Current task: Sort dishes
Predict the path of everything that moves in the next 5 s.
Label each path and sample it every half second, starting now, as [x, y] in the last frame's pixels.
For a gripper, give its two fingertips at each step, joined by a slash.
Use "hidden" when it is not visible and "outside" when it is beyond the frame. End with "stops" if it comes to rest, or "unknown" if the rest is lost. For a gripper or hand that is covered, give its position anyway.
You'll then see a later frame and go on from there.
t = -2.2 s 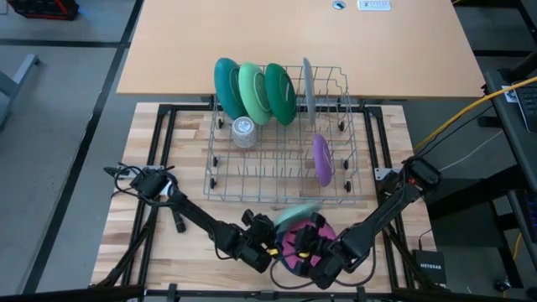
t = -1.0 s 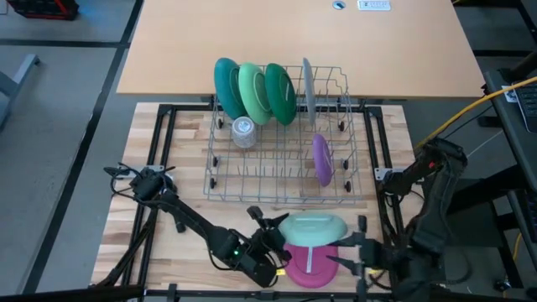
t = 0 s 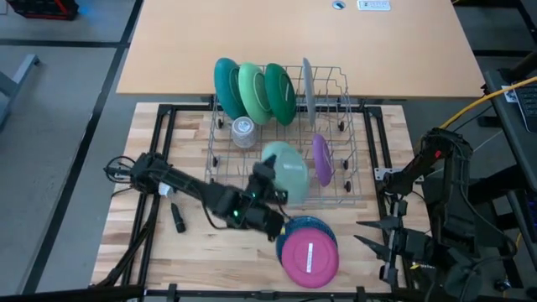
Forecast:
light teal plate: [285, 173] [273, 137] [287, 139] [299, 155] [300, 156] stops
robot's left gripper: [274, 154]/[274, 154] [260, 119]/[260, 119] [276, 118]/[276, 118] [289, 129]/[288, 129] [299, 129]/[299, 129] [299, 131]/[299, 131] [301, 132]/[300, 132] [302, 139]/[300, 142] [301, 132]/[296, 140] [283, 131]/[277, 139] [259, 132]/[258, 142]
robot's right gripper: [356, 235]/[358, 223] [356, 232]/[359, 220] [365, 207]/[368, 195] [368, 196]/[371, 184] [367, 198]/[370, 186] [367, 198]/[370, 186] [367, 198]/[370, 186] [367, 198]/[370, 186] [367, 198]/[370, 186] [367, 201]/[369, 189] [362, 222]/[362, 209]

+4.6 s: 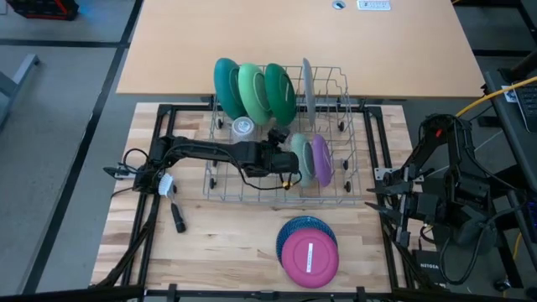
robot's left gripper: [279, 130]/[274, 138] [255, 139]/[255, 150] [270, 204]/[270, 217] [290, 269]/[286, 283] [294, 274]/[289, 284] [293, 270]/[287, 279] [294, 264]/[289, 273] [295, 260]/[289, 267] [293, 259]/[288, 266] [295, 252]/[292, 259] [296, 249]/[294, 254]
robot's right gripper: [366, 203]/[368, 191] [361, 228]/[360, 216] [349, 265]/[347, 254] [342, 285]/[340, 276] [338, 273]/[337, 264] [342, 250]/[342, 242] [338, 250]/[339, 242] [337, 258]/[337, 249] [336, 259]/[336, 251] [334, 264]/[334, 255] [334, 264]/[333, 255]

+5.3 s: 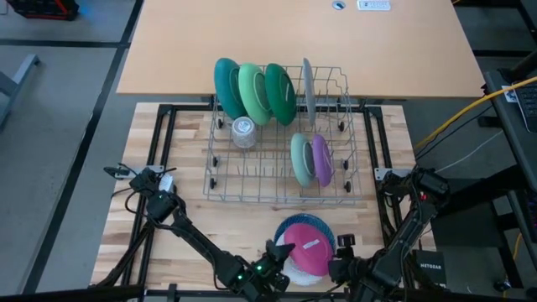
pink plate: [309, 249] [307, 242] [306, 234] [296, 232] [276, 221] [245, 157] [259, 147] [261, 150] [268, 147] [271, 149] [273, 152]
robot's left gripper: [294, 246]/[293, 247] [290, 230]/[290, 230] [292, 218]/[293, 218] [289, 217]/[289, 217] [259, 202]/[259, 202] [225, 133]/[225, 133] [250, 127]/[250, 127] [259, 120]/[259, 120] [272, 117]/[272, 117] [272, 121]/[272, 121] [275, 126]/[275, 126]
robot's right gripper: [334, 265]/[333, 256] [332, 255]/[332, 246] [335, 250]/[335, 242] [335, 250]/[336, 240] [345, 262]/[344, 251] [332, 243]/[334, 233] [319, 227]/[321, 218] [318, 223]/[321, 213] [316, 216]/[321, 206] [308, 200]/[314, 190] [304, 194]/[310, 185]

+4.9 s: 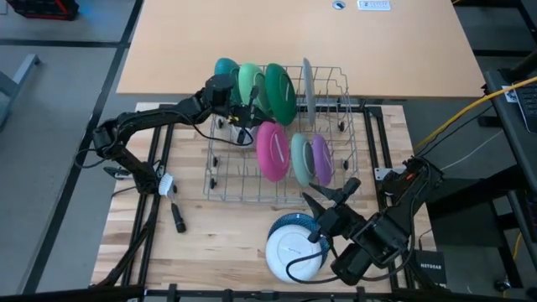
robot's left gripper: [275, 123]/[275, 123] [276, 128]/[276, 128] [279, 130]/[279, 130] [276, 134]/[275, 136] [277, 129]/[274, 137] [265, 128]/[263, 137] [259, 128]/[257, 137] [263, 175]/[258, 185] [246, 248]/[237, 255] [250, 267]/[243, 273] [260, 258]/[254, 264]
robot's right gripper: [304, 193]/[310, 184] [304, 194]/[310, 185] [303, 195]/[309, 186] [303, 196]/[309, 187] [302, 198]/[307, 189] [302, 199]/[307, 190] [301, 204]/[306, 194] [305, 230]/[308, 220] [299, 252]/[302, 243] [312, 247]/[317, 240] [322, 246]/[327, 241]

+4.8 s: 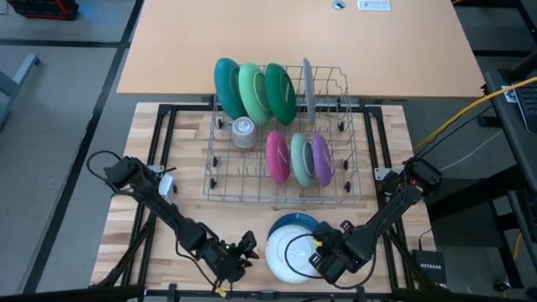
robot's left gripper: [259, 259]/[253, 265] [266, 254]/[261, 259] [267, 253]/[263, 259] [268, 252]/[264, 258] [270, 251]/[266, 258] [270, 246]/[267, 252] [273, 246]/[271, 252] [270, 254]/[267, 259] [267, 256]/[264, 262] [266, 256]/[263, 262] [263, 259]/[259, 266]
robot's right gripper: [321, 247]/[326, 242] [323, 248]/[329, 242] [327, 249]/[333, 244] [321, 254]/[327, 249] [319, 256]/[325, 251] [319, 257]/[324, 252] [319, 258]/[325, 252] [319, 258]/[324, 253] stops

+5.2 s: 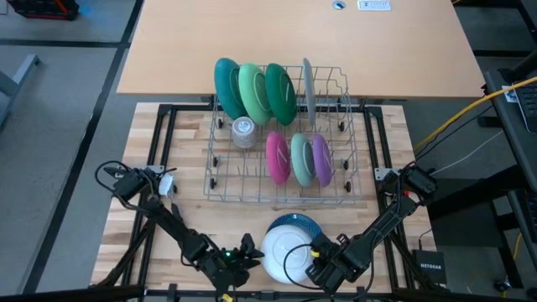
white plate: [289, 254] [289, 254] [290, 252] [290, 252] [289, 252] [289, 252] [289, 252] [290, 248] [292, 244] [291, 240] [288, 232]
robot's left gripper: [265, 256]/[261, 262] [265, 254]/[262, 261] [269, 253]/[266, 259] [270, 256]/[267, 262] [271, 253]/[269, 259] [266, 261]/[263, 266] [268, 258]/[264, 263] [273, 254]/[270, 260] [280, 241]/[277, 246] [279, 233]/[278, 234] [276, 224]/[276, 224]
robot's right gripper: [316, 260]/[321, 255] [316, 260]/[321, 255] [316, 260]/[321, 255] [316, 260]/[321, 255] [316, 260]/[321, 255] [316, 261]/[321, 255] [314, 260]/[320, 254] [314, 260]/[319, 255] [312, 262]/[318, 257] [309, 264]/[314, 258] [310, 253]/[315, 246]

